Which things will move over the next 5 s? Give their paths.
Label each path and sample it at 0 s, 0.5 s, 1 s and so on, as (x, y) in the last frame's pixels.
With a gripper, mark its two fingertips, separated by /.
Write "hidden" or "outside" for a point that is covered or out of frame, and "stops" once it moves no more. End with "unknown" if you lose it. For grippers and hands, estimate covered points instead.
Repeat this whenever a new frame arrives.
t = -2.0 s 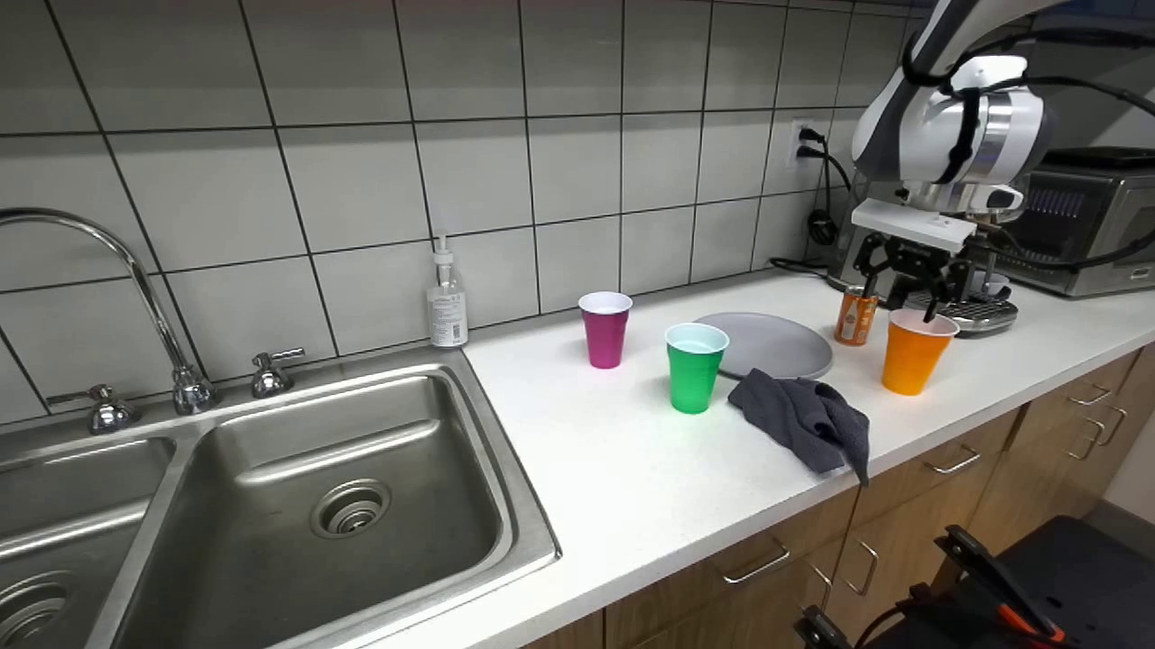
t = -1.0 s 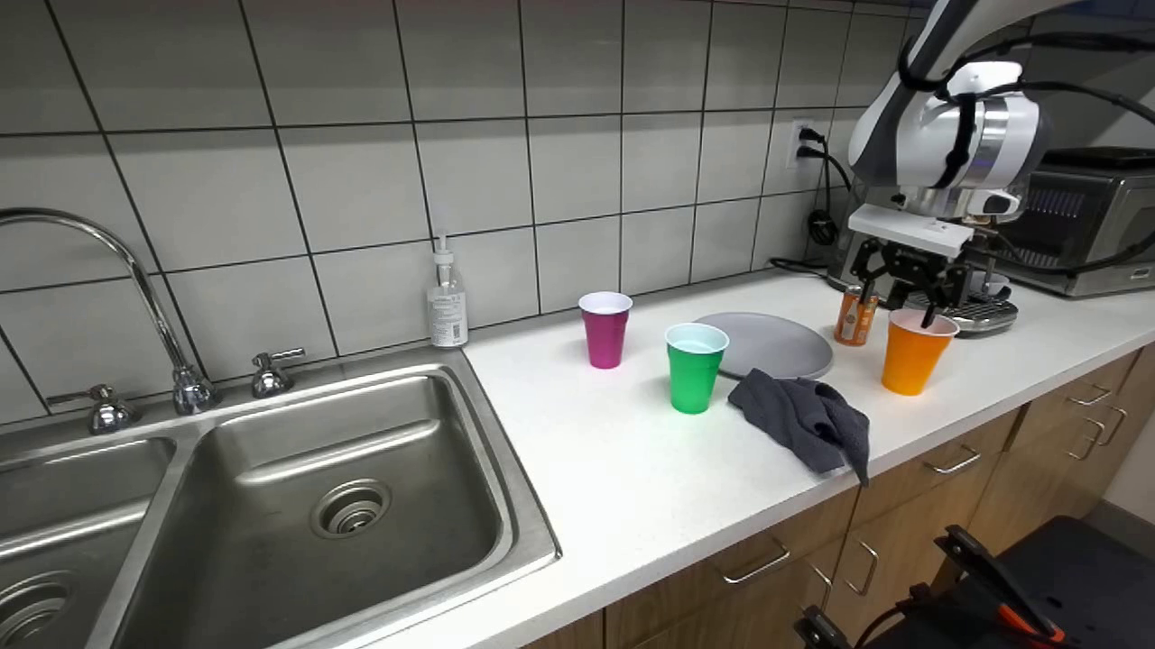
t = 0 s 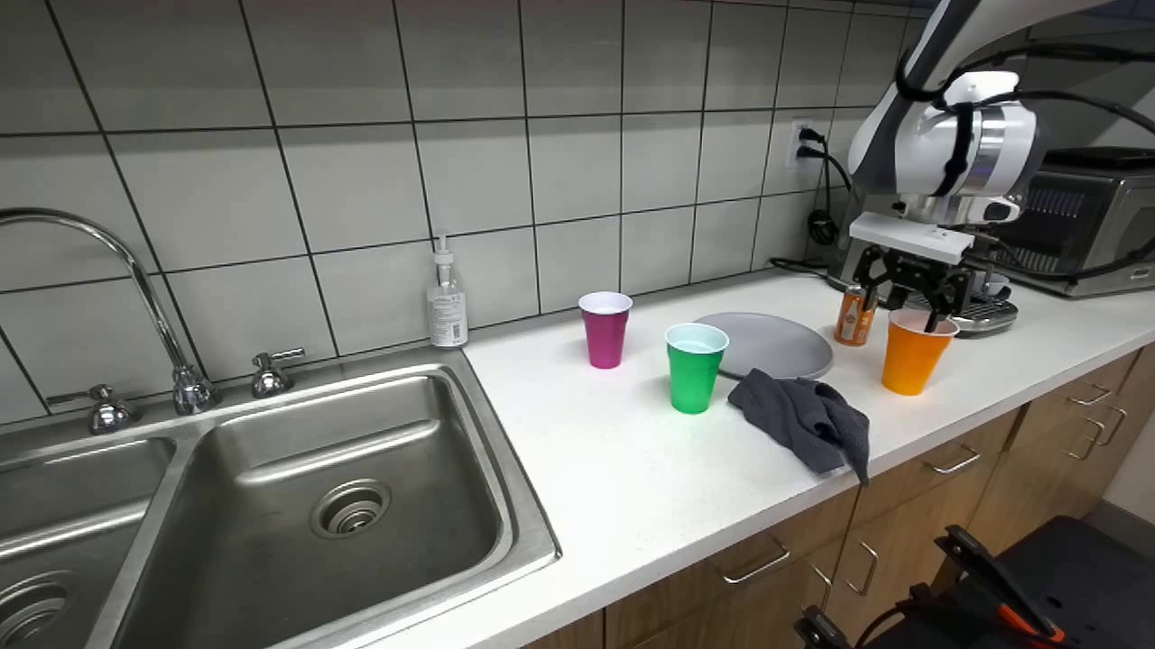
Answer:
orange plastic cup: (917, 352) (919, 352) (921, 352) (919, 349) (906, 334) (894, 315) (877, 306) (860, 309) (842, 312) (828, 314) (824, 317)
gripper: (928, 331)/(869, 312) (924, 333)/(873, 317) (906, 331)/(890, 325) (903, 326)/(900, 325) (889, 308)/(886, 307) (875, 293)/(872, 292) (860, 286)/(857, 285) (835, 288)/(832, 288) (817, 294)/(814, 294) (808, 296)/(806, 296) (804, 298)/(802, 297)

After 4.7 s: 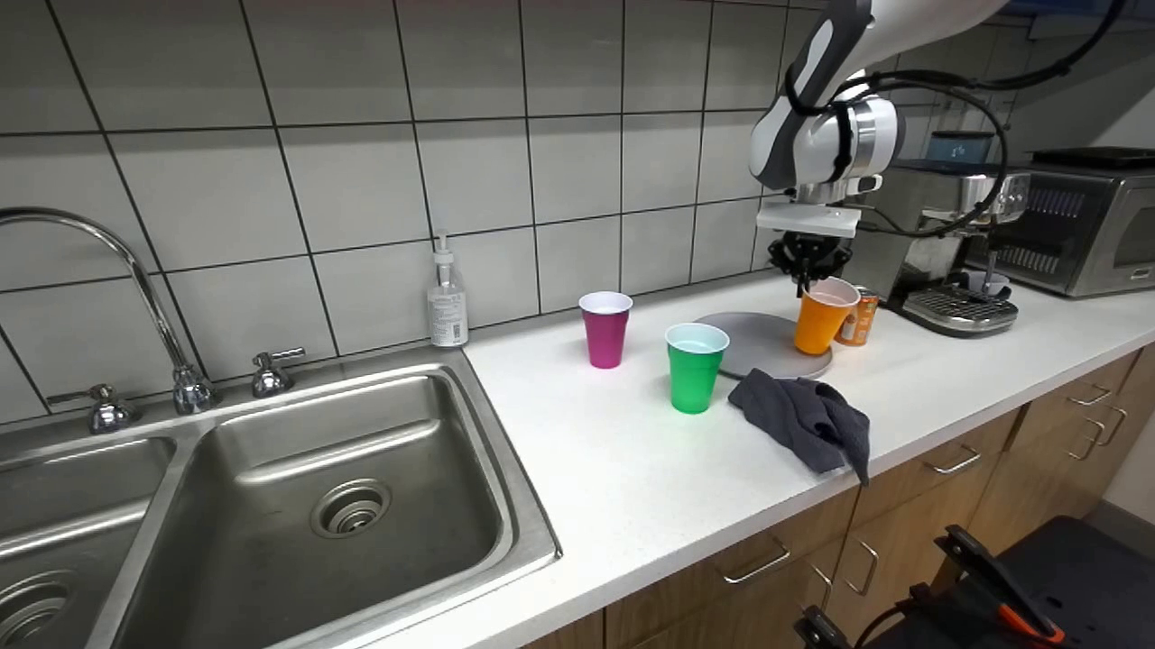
gripper: (805, 297)/(803, 297) (804, 300)/(801, 300) (805, 303)/(795, 302) (816, 299)/(776, 293) (821, 293)/(769, 286) (812, 279)/(761, 270) (802, 267)/(750, 258) (788, 275)/(735, 268) (787, 288)/(730, 282) (784, 306)/(724, 301) (782, 322)/(719, 318)

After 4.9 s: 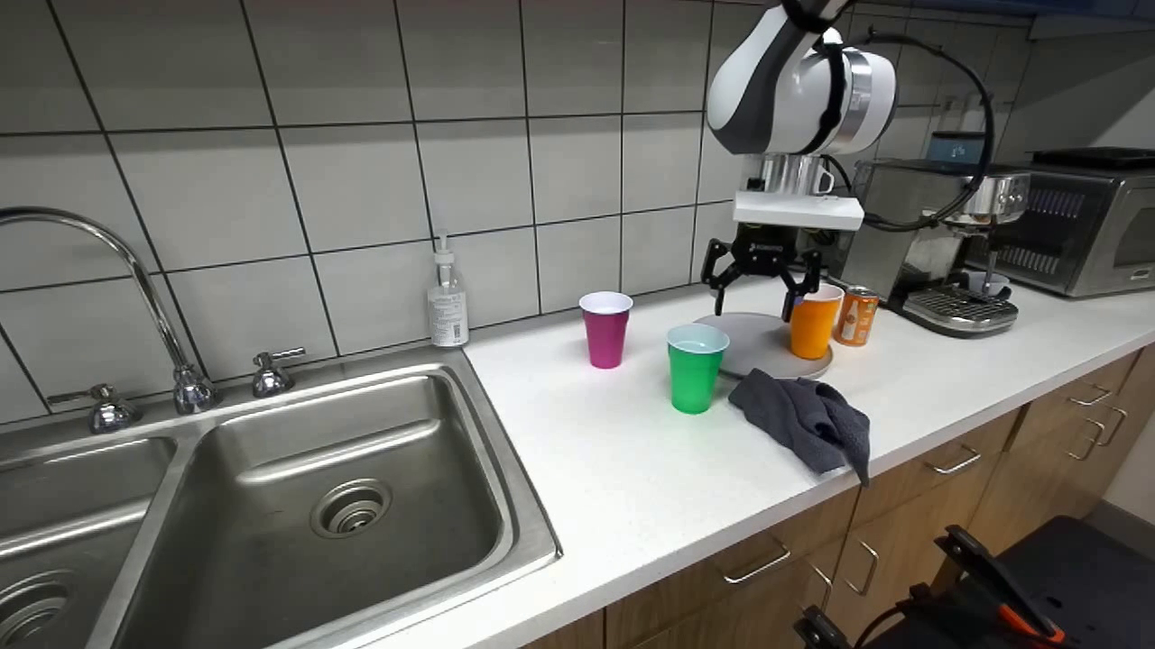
green plastic cup: (695, 366) (695, 366) (695, 366) (695, 366) (695, 366) (695, 366) (695, 365) (694, 357) (693, 349) (696, 334) (707, 322)
gripper: (783, 319)/(721, 315) (779, 331)/(717, 328) (780, 336)/(717, 334) (780, 346)/(717, 343) (773, 352)/(711, 348) (766, 357)/(706, 353) (747, 361)/(721, 359) (732, 354)/(728, 354) (727, 342)/(724, 342) (725, 322)/(721, 322) (738, 312)/(734, 311)

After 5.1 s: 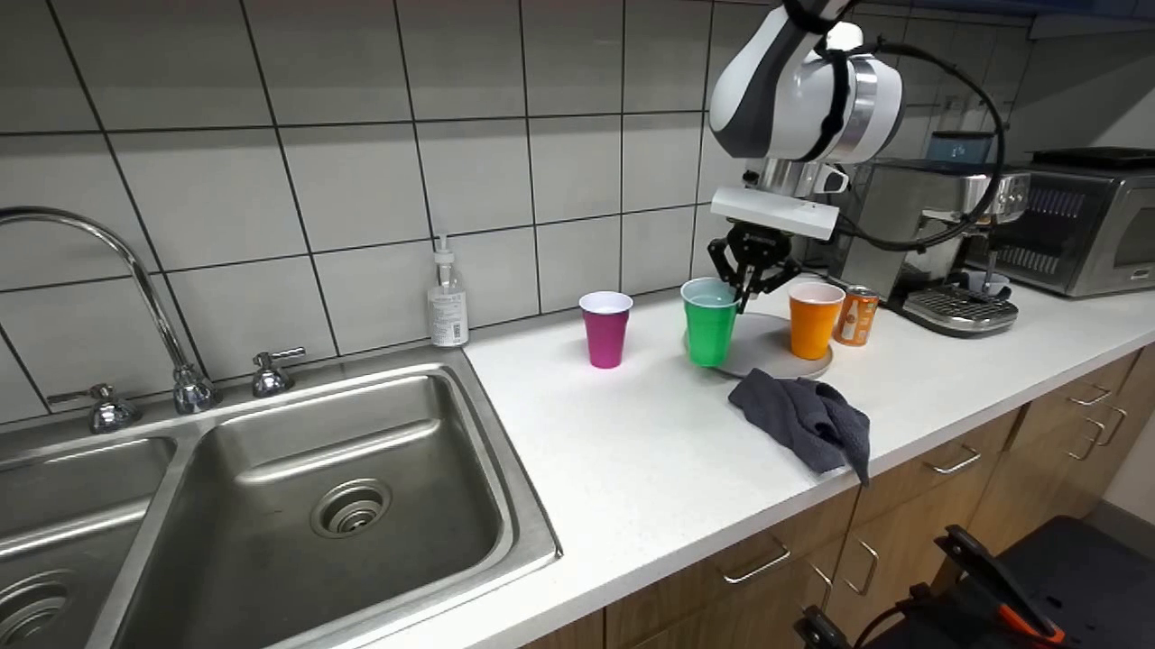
green plastic cup: (709, 321) (726, 312) (742, 317) (753, 330) (757, 335) stops
gripper: (740, 311)/(737, 310) (755, 306)/(752, 304) (772, 311)/(769, 310) (781, 326)/(778, 324) (782, 329)/(779, 327) (784, 329)/(781, 328) (784, 331)/(780, 330) (797, 334)/(767, 318) (806, 323)/(758, 298) (793, 306)/(745, 281) (762, 297)/(713, 273)

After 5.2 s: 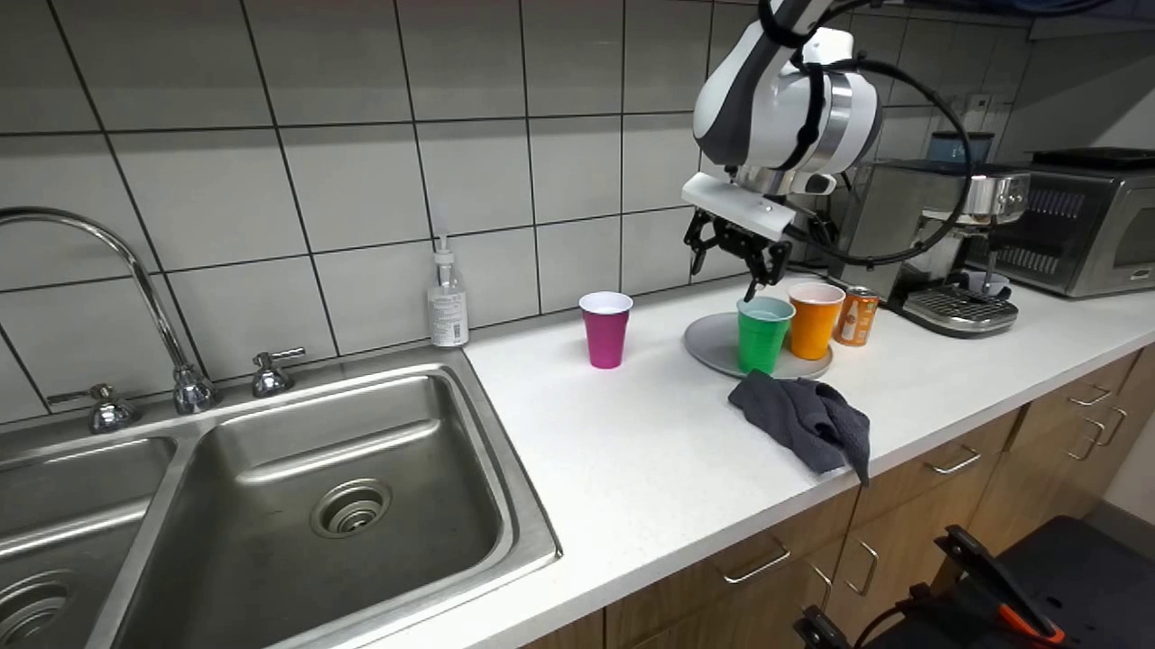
gripper: (747, 298)/(697, 274) (713, 302)/(660, 281) (700, 305)/(646, 286) (696, 304)/(642, 285) (695, 308)/(642, 288) (690, 309)/(638, 291) (677, 302)/(626, 286) (661, 304)/(612, 290) (654, 307)/(606, 295) (652, 312)/(604, 301) (652, 317)/(604, 308)

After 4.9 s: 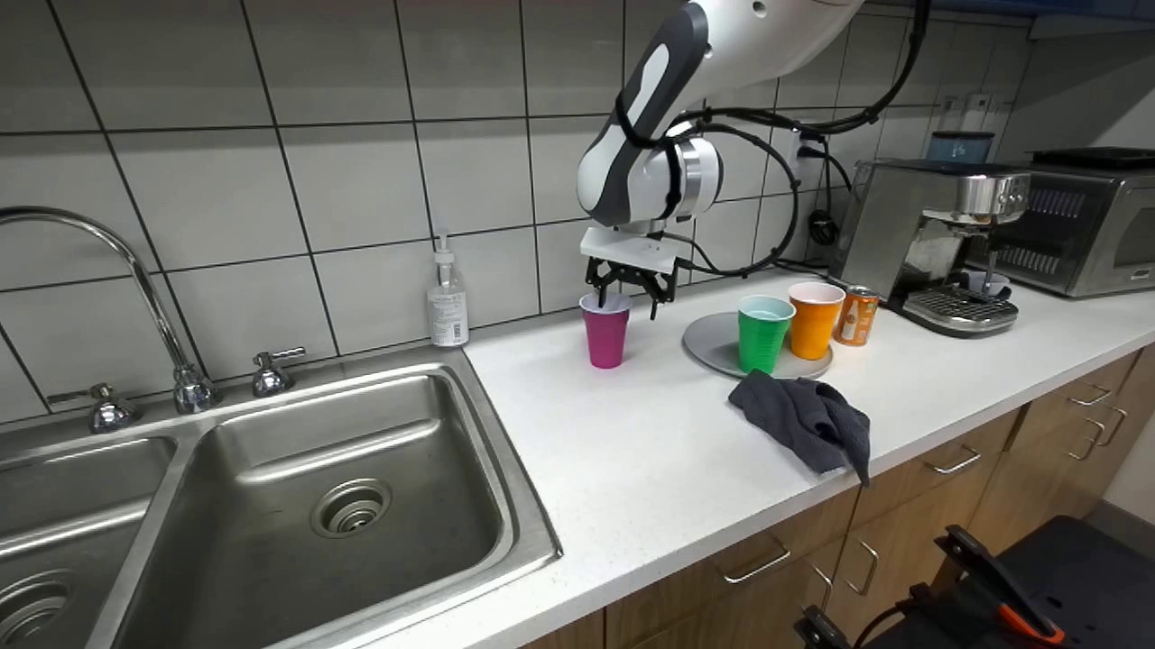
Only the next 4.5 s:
purple plastic cup: (605, 328) (605, 326) (605, 324) (605, 324) (605, 317) (618, 306) (637, 292) (655, 283) (672, 276) (684, 272)
gripper: (651, 316)/(603, 307) (645, 321)/(611, 314) (630, 320)/(623, 319) (626, 317)/(625, 317) (627, 310)/(625, 310) (640, 299)/(638, 299) (659, 287)/(658, 287) (677, 279)/(675, 279) (693, 272)/(692, 272) (710, 267)/(709, 267)

